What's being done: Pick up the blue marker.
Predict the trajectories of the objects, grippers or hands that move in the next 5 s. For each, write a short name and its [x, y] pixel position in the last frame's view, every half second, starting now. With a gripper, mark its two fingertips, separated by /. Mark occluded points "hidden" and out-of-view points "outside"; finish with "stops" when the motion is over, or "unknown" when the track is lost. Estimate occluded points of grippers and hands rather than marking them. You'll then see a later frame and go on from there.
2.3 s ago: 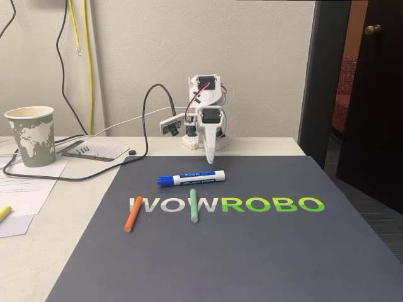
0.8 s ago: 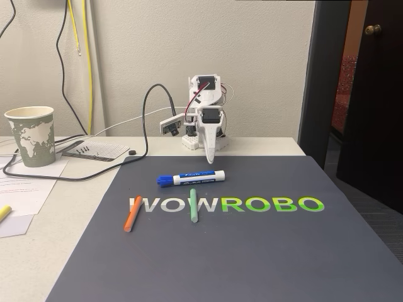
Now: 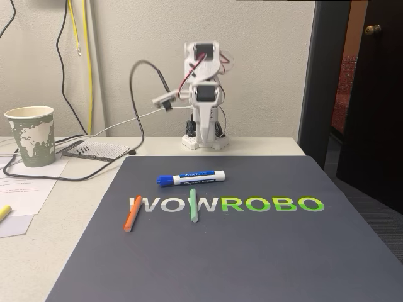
gripper: [204, 142]/[204, 142] [205, 141]/[205, 141] [203, 147]/[203, 148] [201, 148]/[202, 150] [204, 150]/[204, 152] [215, 153]/[217, 155] [213, 151]/[213, 154] [204, 159]/[204, 162] [206, 161]/[205, 167] [210, 162]/[208, 167] [210, 158]/[212, 166]

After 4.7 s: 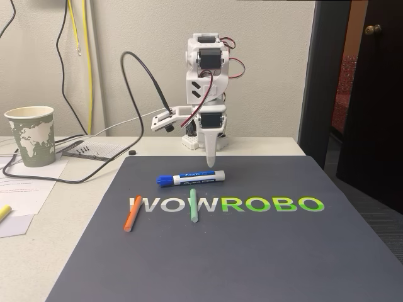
blue marker: [191, 179] [191, 179] [191, 179] [191, 179] [191, 179] [191, 180] [192, 182] [192, 182] [192, 181] [192, 179] [194, 161]
gripper: [209, 157]/[210, 164] [211, 164]/[213, 174] [214, 168]/[216, 178] [213, 167]/[216, 177] [204, 170]/[208, 178] [200, 174]/[204, 181] [198, 177]/[204, 187] [197, 182]/[203, 192] [197, 182]/[200, 187] [197, 182]/[199, 185] [199, 166]/[200, 168]

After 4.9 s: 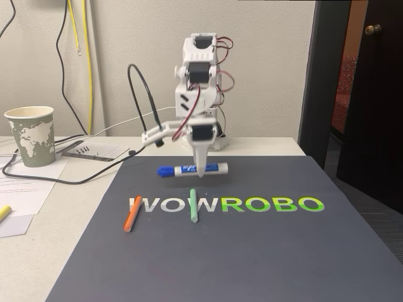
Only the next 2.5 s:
blue marker: [193, 170] [198, 128] [205, 98] [206, 106] [207, 103] [209, 99]
gripper: [199, 172]/[200, 175] [205, 135]/[205, 134] [212, 105]/[212, 102] [213, 114]/[213, 109] [214, 111]/[214, 107] [216, 110]/[216, 105]

